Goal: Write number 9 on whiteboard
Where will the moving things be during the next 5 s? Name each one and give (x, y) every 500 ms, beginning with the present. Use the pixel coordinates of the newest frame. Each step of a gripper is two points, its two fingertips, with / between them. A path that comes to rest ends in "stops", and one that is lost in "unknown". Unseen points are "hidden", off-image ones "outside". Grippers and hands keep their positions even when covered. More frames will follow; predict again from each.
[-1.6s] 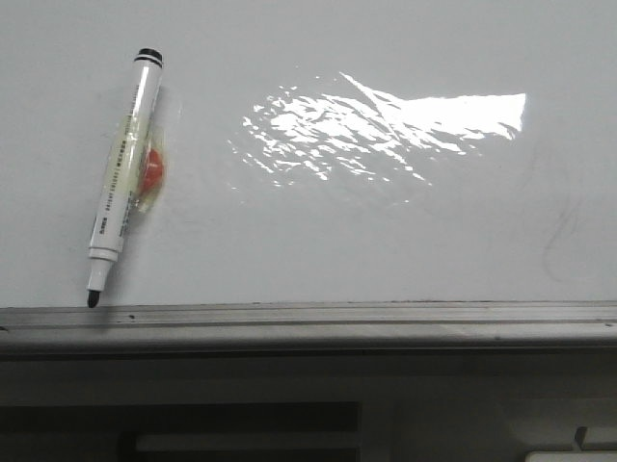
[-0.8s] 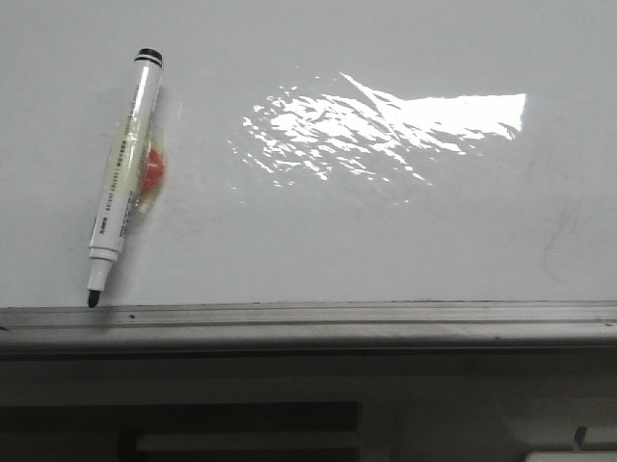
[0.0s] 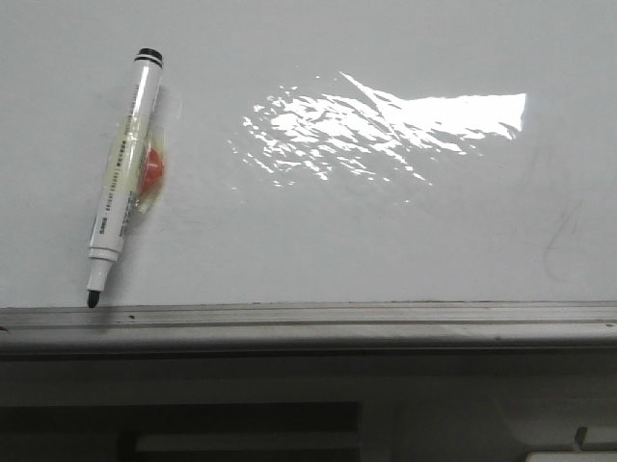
white marker with taped red magnet: (123, 173) (123, 173) (123, 173) (123, 173) (124, 173) (125, 173) (125, 173) (125, 173) (132, 173) (148, 172) (187, 160)
left gripper: outside outside outside outside outside outside outside (142, 228)/(92, 226) (150, 249)/(110, 243) (146, 250)/(119, 239) (176, 250)/(147, 225)

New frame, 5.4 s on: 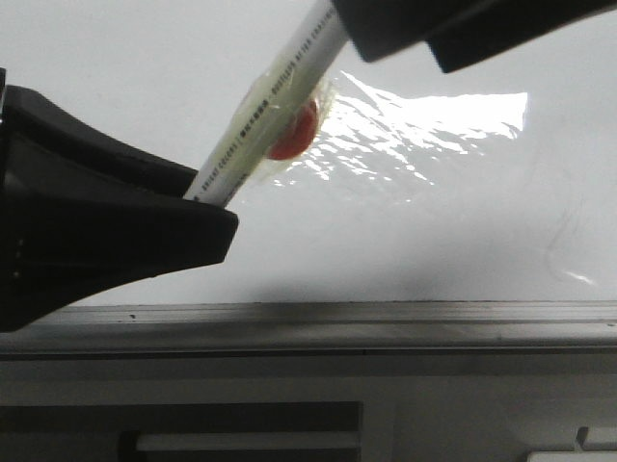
white marker with taped red magnet: (251, 134) (250, 131) (252, 132) (298, 56) (310, 2) (291, 14) (332, 51) (307, 122) (213, 107) (171, 106) (142, 109)
left gripper: (231, 238)/(202, 195) (236, 232)/(204, 188) (209, 226)/(173, 165) outside outside outside outside outside (227, 229)/(169, 159) (205, 215)/(152, 164) (178, 196)/(132, 171)
right gripper: (359, 46)/(440, 62) (256, 65)/(328, 67) (255, 65)/(328, 66) outside outside outside (339, 6)/(384, 8) (295, 73)/(351, 73) (207, 43)/(277, 54) (180, 48)/(271, 69) (169, 63)/(282, 93)

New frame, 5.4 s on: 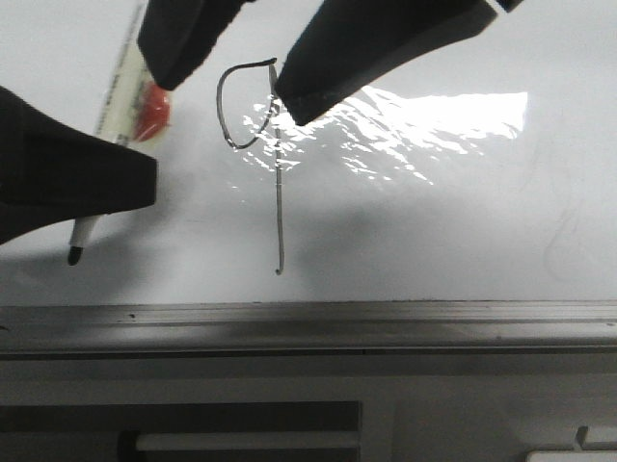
white marker with taped red magnet: (119, 111) (94, 123) (70, 136) (63, 138) stops
left gripper: (156, 182)/(116, 177) (130, 183)/(92, 186) (104, 184)/(68, 195) (116, 158)/(53, 190) (130, 196)/(52, 216) (131, 281)/(53, 272) outside outside outside outside outside
right gripper: (160, 75)/(291, 112) (171, 93)/(303, 124) (183, 110)/(314, 137) (185, 114)/(316, 140) (187, 117)/(318, 142) (188, 117)/(318, 142) (217, 39)/(337, 53) outside outside outside outside

